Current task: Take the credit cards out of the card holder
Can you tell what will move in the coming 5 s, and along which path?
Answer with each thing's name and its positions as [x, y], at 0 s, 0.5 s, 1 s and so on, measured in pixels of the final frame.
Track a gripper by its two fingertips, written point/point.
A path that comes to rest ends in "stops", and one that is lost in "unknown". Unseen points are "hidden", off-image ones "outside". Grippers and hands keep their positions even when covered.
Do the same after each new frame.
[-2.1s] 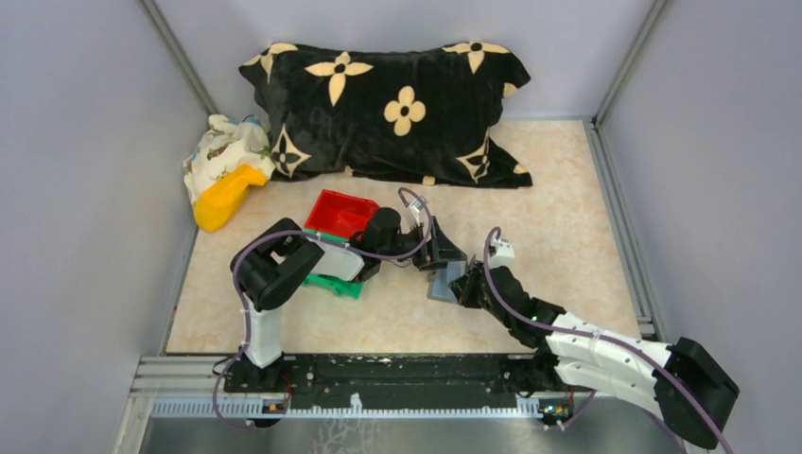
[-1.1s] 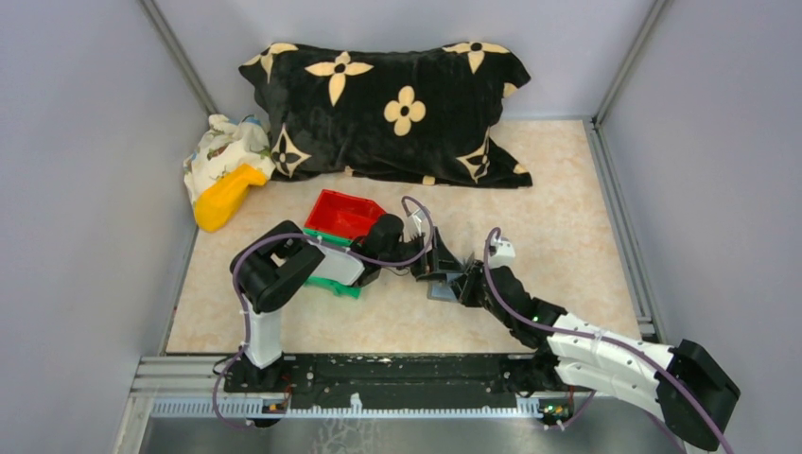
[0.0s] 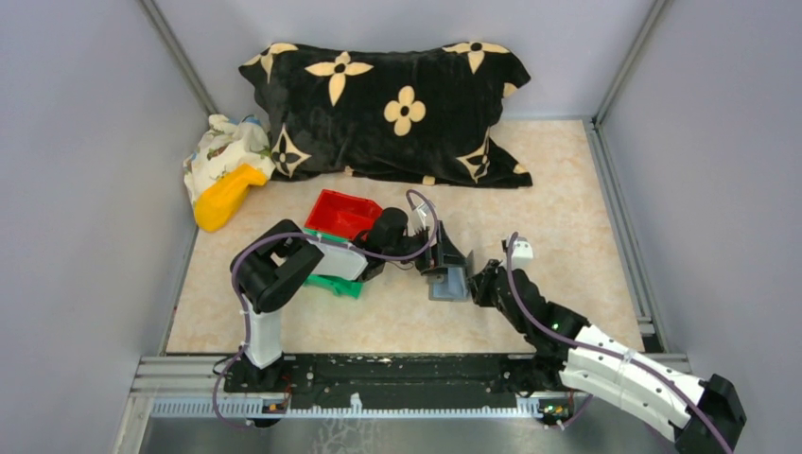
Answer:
grey card holder: [452, 280] [451, 280] [451, 280] [453, 279] [458, 277] [465, 277] [467, 276] [470, 273] [470, 269] [463, 276] [457, 284]
robot's left gripper: [455, 271]/[470, 264] [451, 274]/[467, 268] [448, 275]/[463, 268] [449, 273]/[464, 266] [456, 266]/[472, 259] [477, 258]/[493, 252] [474, 260]/[490, 254] [450, 252]/[468, 251] [434, 264]/[453, 264] [430, 271]/[448, 271] [429, 289]/[447, 289]
robot's right gripper: [468, 277]/[469, 277] [452, 280]/[452, 280] [450, 284]/[450, 284] [467, 279]/[467, 279] [480, 279]/[480, 279] [479, 285]/[479, 285] [483, 281]/[483, 281] [491, 260]/[491, 260] [485, 266]/[485, 266] [471, 277]/[471, 277] [462, 281]/[462, 281]

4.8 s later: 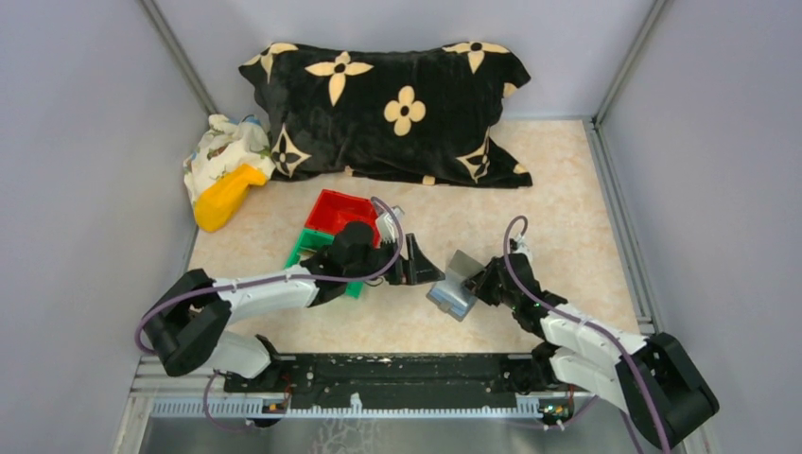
grey card holder: [457, 285] [455, 282] [462, 277] [468, 271] [471, 270] [472, 270] [472, 270] [472, 270] [467, 272] [462, 275] [461, 277]
robot's left gripper: [426, 276]/[444, 276] [438, 313]/[457, 313] [439, 289]/[455, 284] [443, 261]/[460, 254] [440, 256]/[458, 252] [444, 270]/[463, 266] [445, 270]/[463, 266] [447, 270]/[464, 266] [446, 272]/[463, 268] [433, 280]/[451, 276] [434, 286]/[454, 282]
robot's right gripper: [464, 283]/[464, 283] [460, 276]/[460, 276] [469, 277]/[469, 277] [477, 289]/[477, 289] [490, 255]/[490, 255] [491, 263]/[491, 263] [493, 264]/[500, 266] [493, 264]/[504, 267] [490, 276]/[490, 276] stops

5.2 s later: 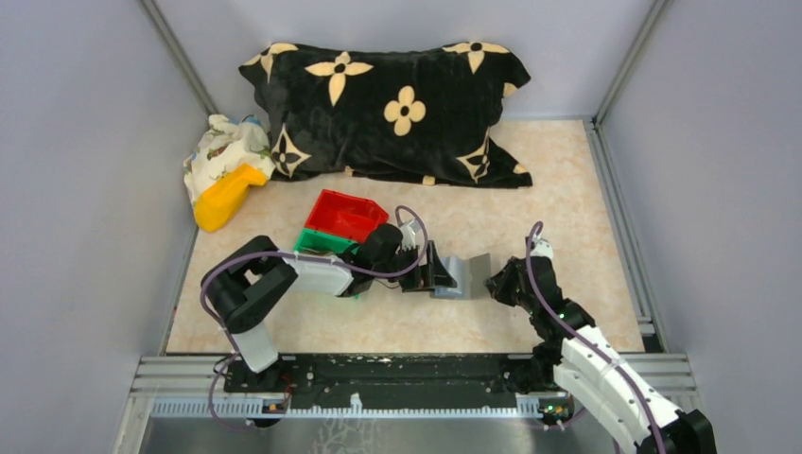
robot's left gripper: [435, 287]/[455, 284] [439, 286]/[460, 281] [447, 282]/[467, 277] [452, 276]/[472, 271] [453, 277]/[472, 272] [453, 277]/[472, 273] [450, 277]/[469, 274] [442, 270]/[462, 268] [439, 276]/[460, 274] stops

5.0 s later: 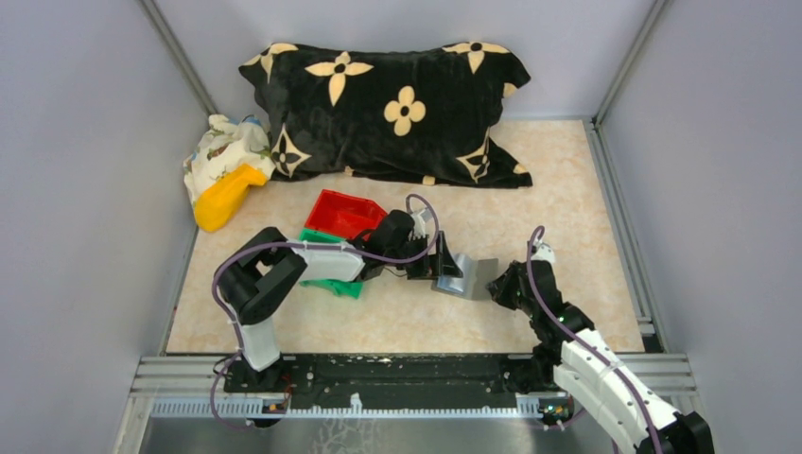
robot's left gripper: [439, 276]/[461, 274] [437, 264]/[461, 263] [442, 271]/[466, 271] [445, 275]/[469, 274] [459, 275]/[481, 273] [459, 277]/[482, 276] [439, 267]/[464, 267] [466, 264]/[484, 266] [476, 281]/[492, 280] stops
robot's right gripper: [489, 285]/[489, 285] [489, 286]/[489, 286] [489, 287]/[489, 287] [488, 286]/[488, 286] [487, 289]/[487, 289] [487, 289]/[487, 289] [487, 290]/[487, 290] [487, 289]/[487, 289] [487, 290]/[493, 292] [501, 270]/[507, 273] [495, 272]/[495, 272]

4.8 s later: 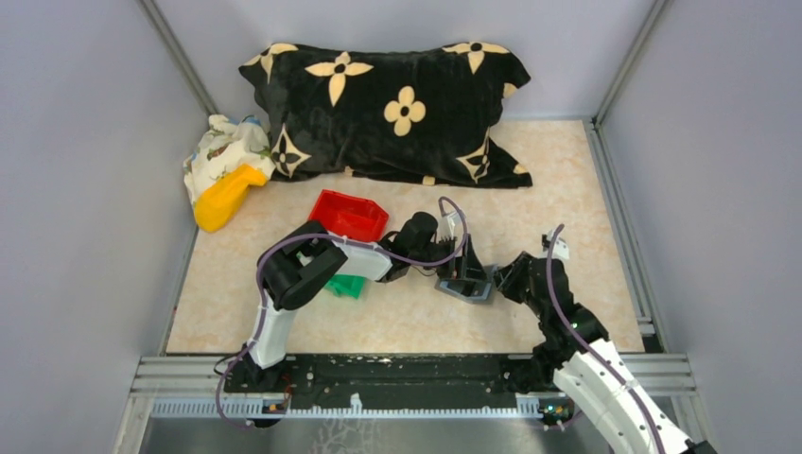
robot's right gripper: [494, 272]/[498, 274] [489, 269]/[489, 269] [490, 265]/[490, 265] [492, 266]/[492, 266] [499, 270]/[499, 270] [503, 276]/[512, 281] [500, 288]/[500, 288] [488, 286]/[488, 286] [480, 281]/[481, 281] [482, 280]/[492, 285] [492, 279]/[500, 282]

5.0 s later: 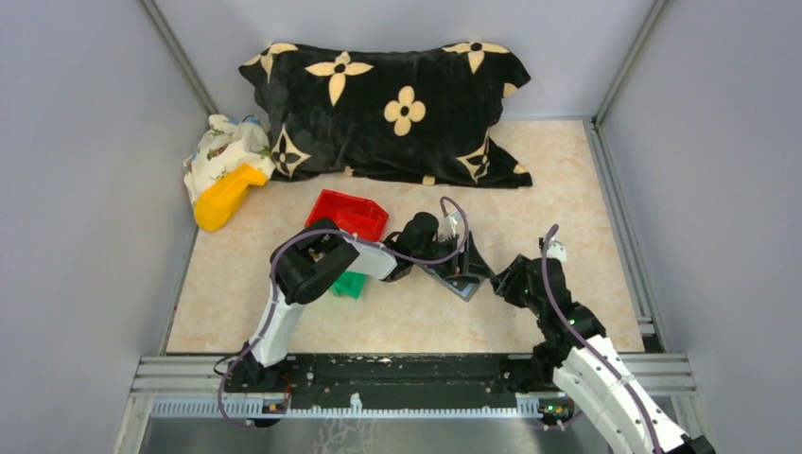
robot's left gripper: [479, 280]/[494, 275] [478, 279]/[492, 274] [476, 274]/[491, 270] [476, 272]/[491, 268] [482, 263]/[498, 260] [478, 252]/[495, 252] [426, 236]/[445, 233] [417, 245]/[437, 240] [418, 246]/[438, 242] [421, 249]/[440, 245] [426, 252]/[444, 248]
robot's right gripper: [492, 279]/[500, 283] [491, 278]/[498, 281] [488, 272]/[495, 275] [489, 270]/[495, 273] [489, 268]/[494, 270] [489, 267]/[494, 269] [473, 261]/[478, 263] [456, 258]/[461, 259] [455, 263]/[460, 265] [459, 271]/[464, 273] [453, 266]/[457, 268]

